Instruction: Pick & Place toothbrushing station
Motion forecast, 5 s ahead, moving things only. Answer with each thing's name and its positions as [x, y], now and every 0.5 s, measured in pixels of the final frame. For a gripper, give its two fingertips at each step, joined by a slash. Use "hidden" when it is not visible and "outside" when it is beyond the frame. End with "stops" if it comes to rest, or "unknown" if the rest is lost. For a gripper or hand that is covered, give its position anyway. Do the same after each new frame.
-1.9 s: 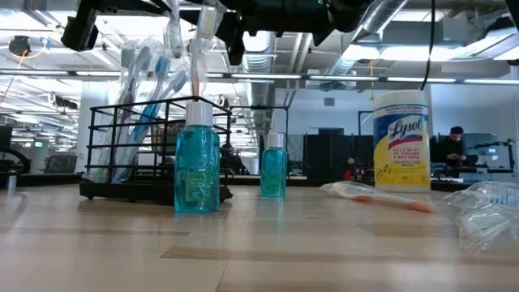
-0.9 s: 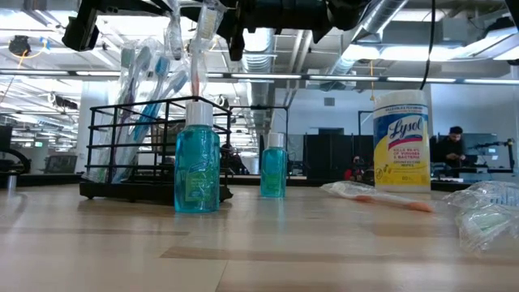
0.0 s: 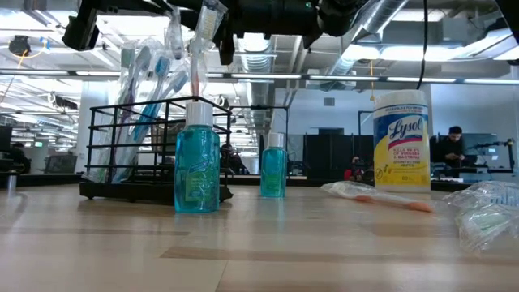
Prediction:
wrapped purple toothbrush: [174, 28] [174, 39] [179, 21] [179, 18] [190, 16] [209, 16] [211, 21] [204, 30] [199, 39] stops
robot's left gripper: [173, 13]/[173, 13] [172, 8]/[172, 9] outside outside outside outside outside outside [195, 3]/[195, 2] stops
robot's right gripper: [168, 1]/[169, 13] [168, 3]/[168, 3] outside outside outside outside outside outside outside outside outside

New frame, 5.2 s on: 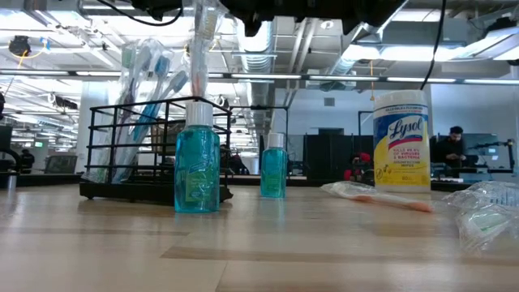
wrapped purple toothbrush: [200, 43] [197, 50] [196, 69] [213, 98] [220, 103] [222, 104] stops
robot's right gripper: outside outside [184, 45]/[184, 45] [209, 58]/[209, 58] [213, 64]/[213, 67] [223, 59]/[223, 62] [223, 58]/[223, 67] [245, 61]/[244, 71] [286, 80]/[286, 90] [322, 123]/[325, 132] [339, 148]/[346, 155]

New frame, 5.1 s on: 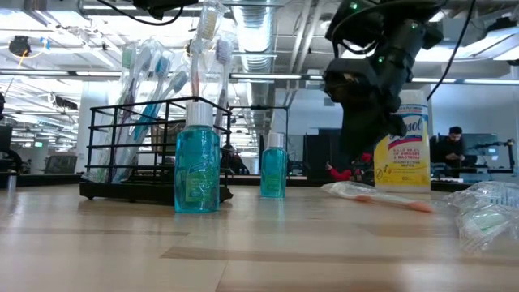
wrapped purple toothbrush: [221, 108] [218, 108] [209, 109] stops
wrapped orange toothbrush: [379, 197] [377, 197] [374, 196] [367, 180] [337, 131] [286, 73] [258, 46] [242, 35] [230, 31] [224, 38] [220, 45]
robot's right gripper: [341, 154]/[348, 160] [345, 190]/[353, 193] [337, 196]/[345, 199] [334, 187]/[334, 188] [296, 106]/[296, 106] [258, 35]/[258, 35] [243, 14]/[243, 14] outside outside outside outside

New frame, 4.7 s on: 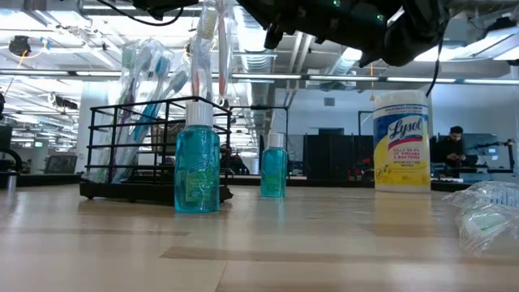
wrapped orange toothbrush: [224, 39] [217, 49] [215, 63] [215, 75] [218, 86] [220, 97] [206, 105] [201, 106] stops
robot's right gripper: outside outside [212, 6]/[212, 6] [222, 6]/[222, 6] [223, 31]/[223, 31] [220, 49]/[220, 49] [220, 47]/[219, 54] [242, 44]/[239, 53] [255, 41]/[251, 51] [280, 36]/[276, 46] [304, 58]/[299, 67]

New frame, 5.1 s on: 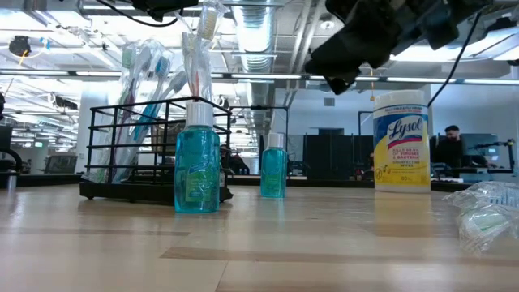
wrapped blue toothbrush: [498, 200] [498, 200] [498, 200] [498, 200] [498, 200] [498, 200] [498, 200] [497, 201] [496, 202] [495, 203] [464, 156]
wrapped green toothbrush: [488, 225] [488, 225] [488, 225] [488, 225] [488, 225] [488, 225] [488, 225] [483, 224] [476, 223] [469, 221] [463, 219]
robot's right gripper: [311, 60]/[305, 69] [352, 53]/[348, 60] [415, 37]/[414, 39] [457, 27]/[457, 27] [510, 123]/[510, 123] outside/[517, 156] outside outside/[517, 181] outside outside outside

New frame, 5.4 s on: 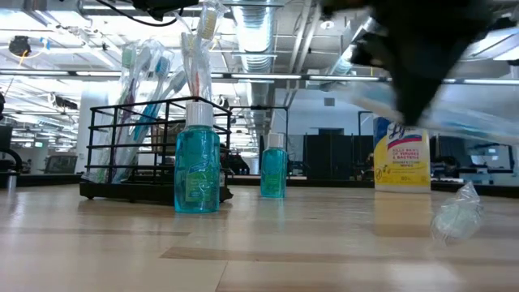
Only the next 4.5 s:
wrapped blue toothbrush: [439, 118] [341, 92] [266, 45] [234, 21] [208, 2] hidden hidden hidden [247, 6] [246, 10]
robot's right gripper: [402, 126]/[402, 126] [291, 78]/[291, 78] outside outside outside outside outside outside outside outside

